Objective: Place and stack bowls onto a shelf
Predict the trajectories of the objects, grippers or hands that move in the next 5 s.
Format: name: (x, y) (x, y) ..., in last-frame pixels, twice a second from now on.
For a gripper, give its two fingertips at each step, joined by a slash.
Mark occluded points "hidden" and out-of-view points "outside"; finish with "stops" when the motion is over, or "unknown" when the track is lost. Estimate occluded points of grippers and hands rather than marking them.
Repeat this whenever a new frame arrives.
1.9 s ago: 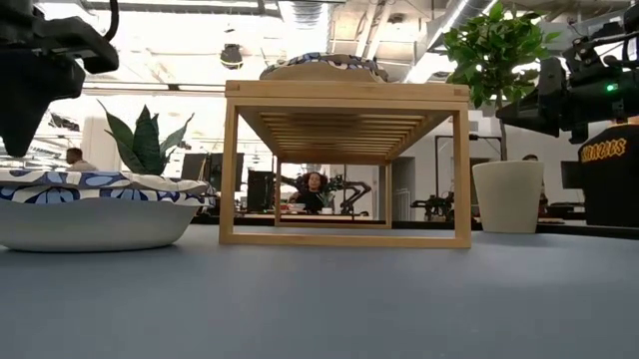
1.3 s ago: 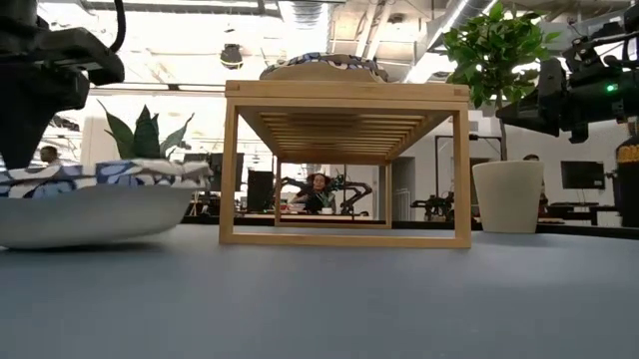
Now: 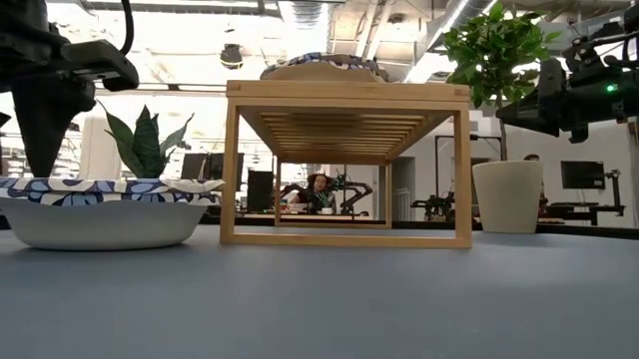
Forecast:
blue-patterned paper bowl: (105, 209) (122, 206) (124, 190) (138, 135) (160, 98) (182, 61) (231, 41) (280, 21) (321, 10) (326, 38) (332, 65)
blue-patterned paper bowl: (104, 218) (121, 217) stops
wooden slatted shelf: (345, 162) (359, 161) stops
robot's left gripper: (1, 186)/(45, 179) (37, 185)/(41, 184) (47, 167)/(47, 167) (67, 105)/(67, 105) (77, 84)/(77, 84) (127, 49)/(127, 49) outside outside (275, 15)/(275, 15) (275, 56)/(275, 56) (274, 57)/(277, 53)

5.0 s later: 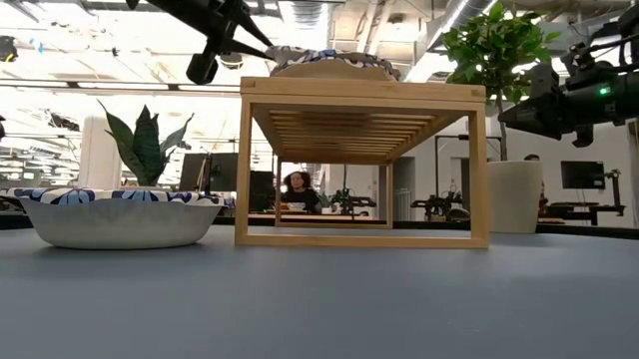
robot's left gripper: (274, 57)/(277, 53) (278, 47)/(284, 30) (263, 68)/(270, 51) (260, 80)/(262, 77) (281, 48)/(281, 48) (292, 55)/(292, 55) (291, 82)/(291, 82) (261, 83)/(261, 83) (186, 130)/(183, 120) (169, 174)/(163, 166) (151, 198)/(142, 193)

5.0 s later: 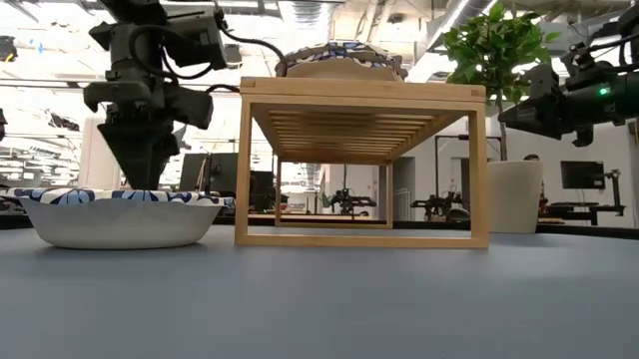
blue-patterned paper bowl: (121, 217) (117, 217) (108, 204) (138, 147) (211, 94) (284, 41) (334, 22) (330, 40) (333, 39) (335, 36) (339, 53)
robot's left gripper: (151, 198)/(142, 193) (135, 212)/(132, 211) (99, 194)/(99, 194) (119, 121)/(119, 121) (175, 24)/(175, 24) outside (298, 44)/(298, 44) (288, 61)/(288, 61) (289, 60)/(289, 60) (294, 65)/(294, 65) (297, 66)/(303, 57)

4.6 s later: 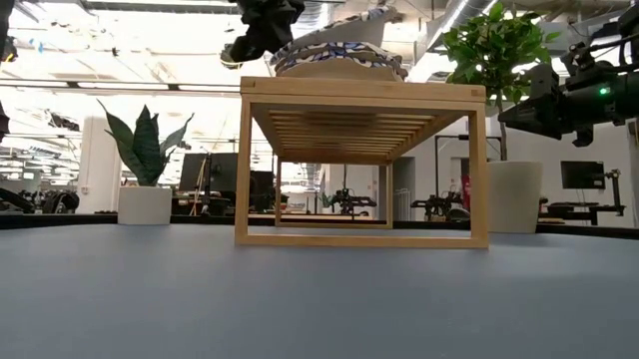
blue-patterned paper bowl: (335, 36) (340, 57) stops
robot's left gripper: (295, 65)/(295, 64) (297, 66)/(304, 56) (286, 40)/(292, 28) (245, 15)/(251, 9) outside (264, 45)/(261, 31) (230, 71)/(228, 58) (204, 72)/(200, 60) (185, 92)/(181, 80) (179, 110)/(174, 99) (178, 114)/(173, 103)
robot's right gripper: (500, 119)/(508, 125) (500, 119)/(508, 125) (500, 114)/(507, 120) (500, 111)/(507, 119) (499, 58)/(497, 68) (498, 59)/(496, 71) (494, 70)/(493, 82) (491, 80)/(492, 91) (489, 95)/(490, 104) (489, 105)/(488, 114) (489, 121)/(489, 127)

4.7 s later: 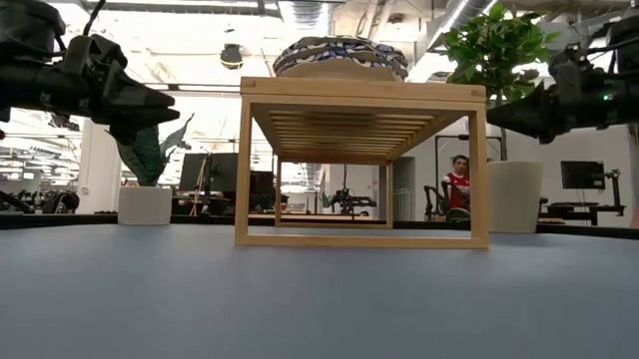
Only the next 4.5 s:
robot's left gripper: (178, 115)/(174, 104) (178, 115)/(174, 105) (178, 118)/(175, 107) (178, 118)/(175, 107) (177, 128)/(179, 116) stops

